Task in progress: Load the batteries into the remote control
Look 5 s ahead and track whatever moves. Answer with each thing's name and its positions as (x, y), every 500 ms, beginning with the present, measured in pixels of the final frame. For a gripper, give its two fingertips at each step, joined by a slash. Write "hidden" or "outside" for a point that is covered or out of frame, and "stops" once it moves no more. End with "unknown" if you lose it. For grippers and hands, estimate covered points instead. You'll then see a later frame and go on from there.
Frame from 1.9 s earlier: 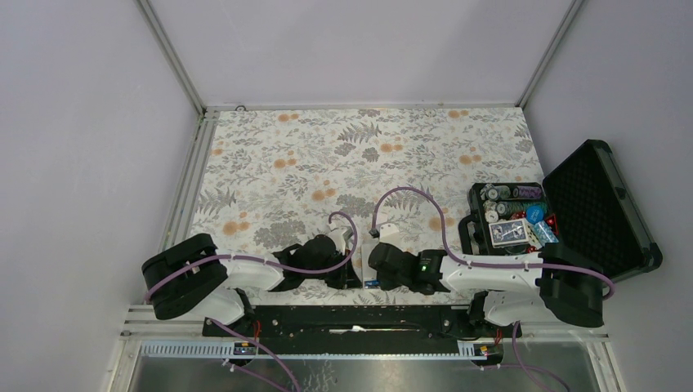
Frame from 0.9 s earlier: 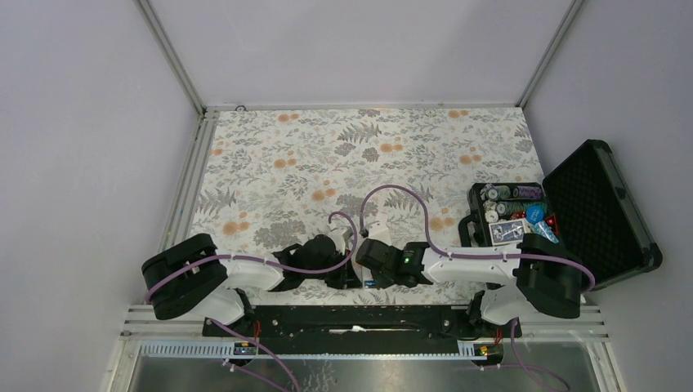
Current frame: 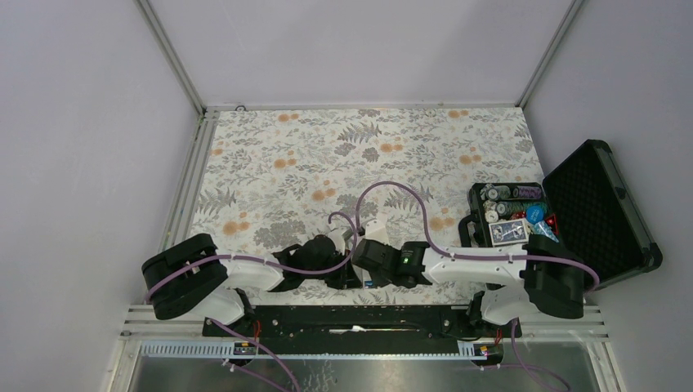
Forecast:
robot's left gripper: (362, 284)/(362, 284) (362, 285)/(362, 285) (362, 285)/(362, 285) (355, 280)/(356, 280) (338, 266)/(348, 268) (328, 261)/(349, 268) (323, 259)/(346, 267) stops
robot's right gripper: (376, 274)/(376, 274) (379, 279)/(379, 279) (376, 281)/(376, 281) (379, 260)/(384, 258) (377, 239)/(398, 228) (366, 225)/(386, 213) (363, 209)/(382, 200) (364, 215)/(383, 208) (368, 220)/(386, 214) (364, 230)/(382, 221) (367, 234)/(385, 224)

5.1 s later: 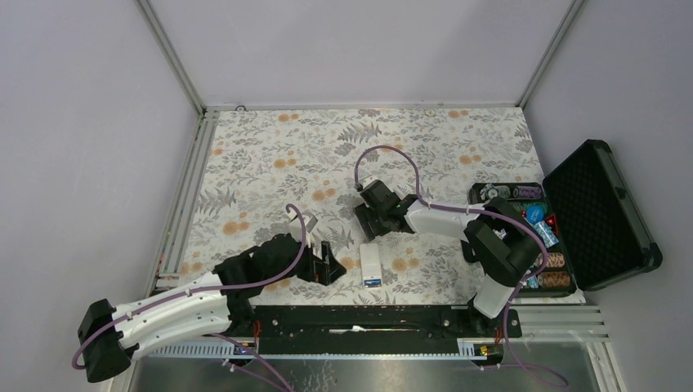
blue battery: (372, 283) (372, 283) (372, 283) (372, 283) (372, 283) (375, 282) (386, 274) (385, 275) (384, 276) (383, 277) hidden
white battery cover: (363, 230) (366, 230) (376, 240) (385, 266) (390, 277) (396, 277) (402, 277) hidden hidden hidden hidden
robot's left gripper: (322, 262)/(345, 269) (322, 261)/(346, 269) (323, 261)/(346, 268) (335, 268)/(357, 275) (350, 288)/(368, 292) (364, 288)/(378, 292) (375, 281)/(389, 285) (366, 272)/(381, 277) (336, 261)/(353, 268) (330, 265)/(347, 272) (329, 265)/(346, 272)
robot's right gripper: (368, 234)/(385, 224) (370, 234)/(384, 227) (374, 239)/(389, 232) (379, 264)/(394, 257) (385, 271)/(400, 265) (390, 269)/(405, 264) (395, 269)/(411, 264) (396, 273)/(411, 266) (386, 270)/(401, 261) (386, 277)/(400, 267) (383, 281)/(396, 270)

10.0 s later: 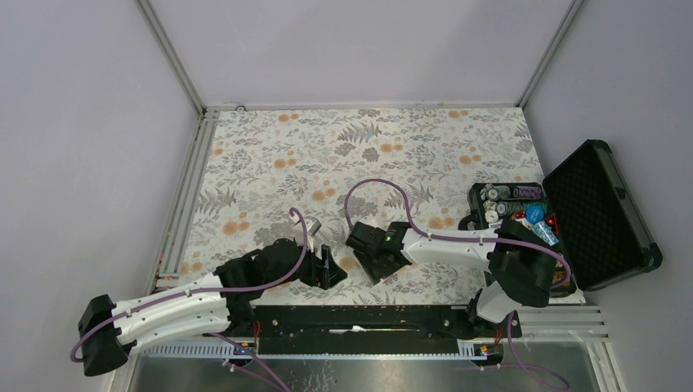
robot's left gripper: (329, 267)/(346, 273) (330, 267)/(347, 273) (330, 267)/(347, 274) (332, 271)/(349, 278) (332, 269)/(348, 276) (336, 264)/(349, 267) (344, 276)/(351, 276) (349, 280)/(351, 280) stops
robot's right gripper: (376, 278)/(390, 269) (374, 276)/(389, 267) (370, 273)/(385, 265) (367, 272)/(382, 265) (369, 274)/(383, 265) (365, 278)/(376, 266) (354, 285)/(361, 269) (349, 289)/(354, 271) (351, 290)/(354, 271) (353, 298)/(352, 272) (350, 297)/(351, 271)

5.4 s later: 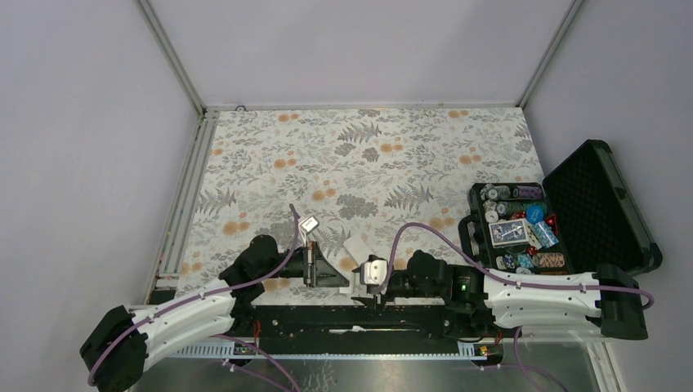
robot's left gripper: (349, 281)/(349, 281) (348, 281)/(349, 281) (349, 280)/(349, 280) (348, 281)/(348, 280) (341, 271)/(346, 270) (318, 258)/(328, 260) stops
robot's right gripper: (351, 297)/(351, 272) (350, 294)/(352, 270) (349, 293)/(351, 270) (349, 292)/(350, 271) (355, 287)/(360, 268) (372, 270)/(383, 256) (371, 273)/(384, 261) stops

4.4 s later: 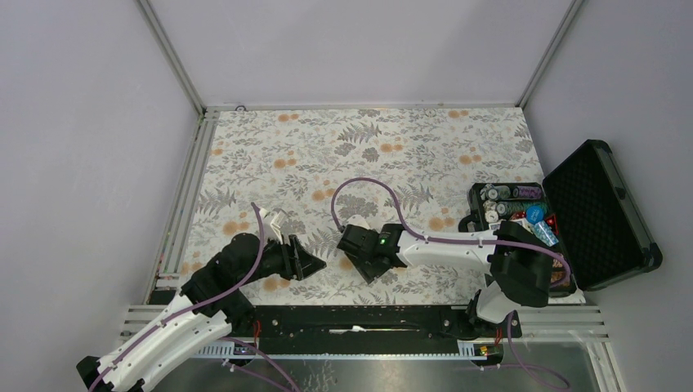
robot's left gripper: (315, 260)/(325, 262) (315, 260)/(325, 262) (315, 260)/(325, 262) (315, 260)/(325, 262) (315, 260)/(325, 263) (315, 260)/(325, 263) (318, 259)/(331, 262) (321, 254)/(337, 256) (319, 252)/(336, 253) (316, 254)/(333, 255) (319, 265)/(335, 264)
robot's right gripper: (369, 274)/(383, 263) (370, 273)/(383, 263) (369, 273)/(382, 262) (369, 274)/(382, 263) (367, 273)/(381, 262) (358, 275)/(382, 258) (364, 261)/(391, 245) (379, 231)/(380, 231) (368, 237)/(368, 237) (350, 249)/(350, 249) (354, 241)/(361, 237)

